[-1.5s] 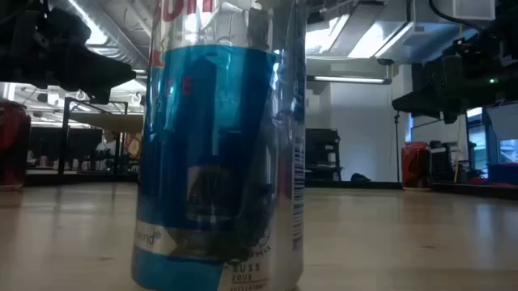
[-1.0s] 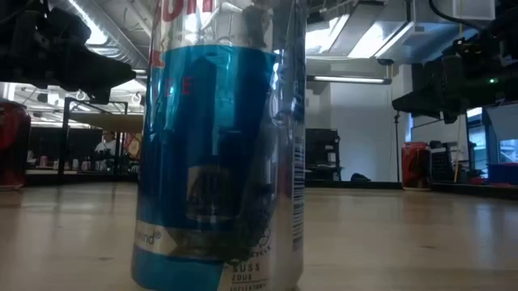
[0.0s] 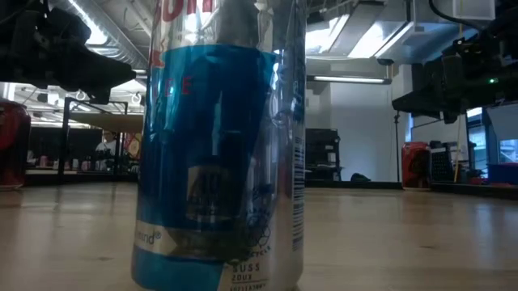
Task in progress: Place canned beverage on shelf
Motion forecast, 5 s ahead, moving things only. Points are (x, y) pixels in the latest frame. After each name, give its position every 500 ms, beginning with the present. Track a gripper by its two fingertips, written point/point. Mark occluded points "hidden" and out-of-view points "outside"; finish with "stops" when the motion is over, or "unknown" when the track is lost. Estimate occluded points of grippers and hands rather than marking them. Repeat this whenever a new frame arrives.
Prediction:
robot's left gripper: (136, 76)/(131, 71) (143, 62)/(141, 56) (133, 10)/(130, 1) outside outside (270, 23)/(284, 0) (280, 94)/(299, 79) (277, 111)/(295, 99) (274, 133)/(292, 123) (286, 139)/(302, 128) (281, 137)/(295, 128)
robot's right gripper: (392, 106)/(393, 108) (391, 101)/(393, 104) (392, 78)/(393, 83) (393, 64)/(393, 69) (393, 59)/(393, 65) (393, 63)/(393, 68) (392, 65)/(392, 70) (392, 70)/(391, 75) (392, 75)/(391, 80) stops

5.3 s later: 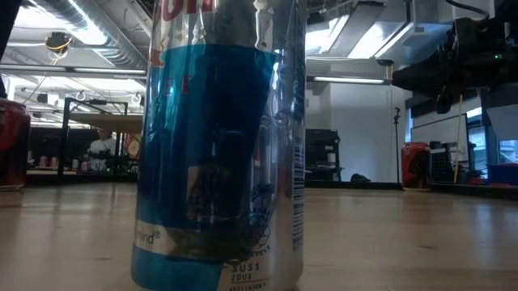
robot's left gripper: (279, 139)/(292, 132) (279, 131)/(294, 121) (281, 129)/(297, 116) (278, 135)/(296, 123) (279, 142)/(297, 129) (280, 148)/(298, 137) (273, 123)/(288, 110) (250, 66)/(261, 45) (225, 17)/outside (208, 2)/outside (172, 36)/(177, 23)
robot's right gripper: (392, 78)/(391, 82) (392, 78)/(391, 83) (392, 78)/(392, 83) (392, 79)/(392, 84) (392, 80)/(392, 84) (392, 81)/(392, 85) (392, 81)/(392, 85) (392, 76)/(391, 81) (361, 38)/(361, 43) (293, 7)/(294, 13) (293, 29)/(294, 33)

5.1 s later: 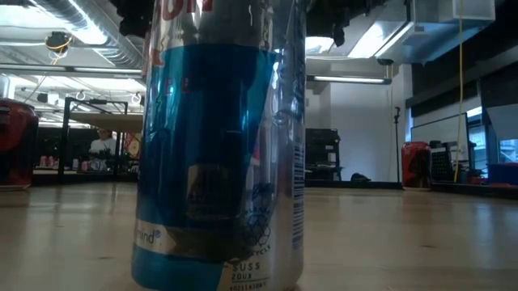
robot's left gripper: (166, 44)/(172, 33) (185, 33)/(185, 11) (198, 1)/outside outside outside outside (190, 7)/outside outside outside stops
robot's right gripper: (294, 32)/(295, 36) (290, 28)/(291, 33) outside/(242, 18) outside/(212, 7) outside/(208, 15) outside/(206, 14) (220, 27)/(233, 40) (217, 61)/(233, 71) (228, 82)/(245, 92) (225, 91)/(242, 100) (228, 97)/(245, 104)

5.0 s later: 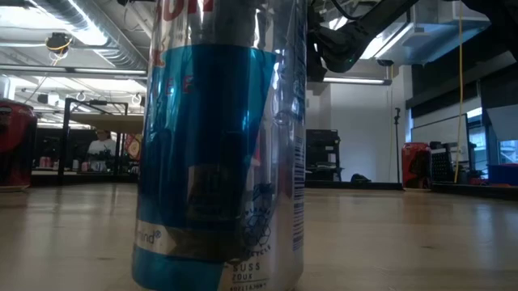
orange-red Fanta can: hidden hidden hidden hidden hidden hidden hidden hidden hidden (437, 146) (372, 150)
robot's right gripper: (228, 97)/(245, 104) (225, 100)/(246, 109) (231, 72)/(253, 82) (285, 34)/(296, 50) (431, 35)/(432, 67) (502, 68)/(488, 87) outside outside outside (440, 108)/(426, 114) (384, 122)/(375, 127)

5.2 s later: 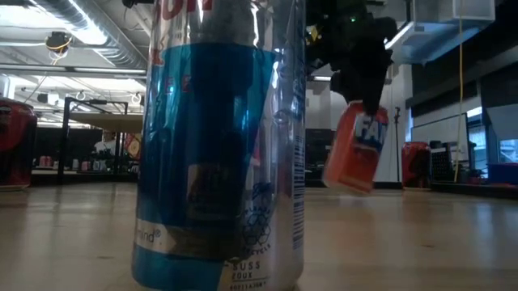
orange-red Fanta can: (356, 148) (337, 153) stops
robot's left gripper: (176, 4)/outside (176, 4)/outside (176, 4)/outside (175, 5)/outside (175, 5)/outside (175, 5)/outside (175, 5)/outside (197, 53)/(207, 36) (215, 93)/(230, 83) (212, 96)/(230, 87) (207, 96)/(225, 89)
robot's right gripper: (372, 113)/(362, 123) (363, 81)/(354, 97) (374, 95)/(381, 98) (392, 110)/(404, 104) (400, 129)/(414, 125) (406, 135)/(417, 130) (362, 119)/(372, 120) (278, 78)/(288, 87) (257, 89)/(269, 96) (249, 84)/(261, 90) (255, 88)/(266, 95)

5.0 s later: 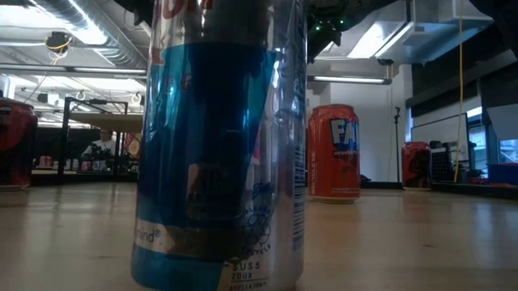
robot's left gripper: (207, 96)/(225, 89) (206, 96)/(224, 90) (210, 93)/(227, 86) (213, 96)/(230, 91) (209, 81)/(225, 73) (181, 47)/(193, 34) (178, 44)/(189, 31) stops
robot's right gripper: (255, 88)/(266, 95) (252, 86)/(263, 92) (256, 84)/(267, 89) (259, 87)/(270, 91) (262, 84)/(272, 88) (320, 75)/(330, 78) (380, 90)/(394, 92) (390, 121)/(408, 120) (406, 143)/(415, 136) (407, 150)/(415, 142) (402, 147)/(411, 144)

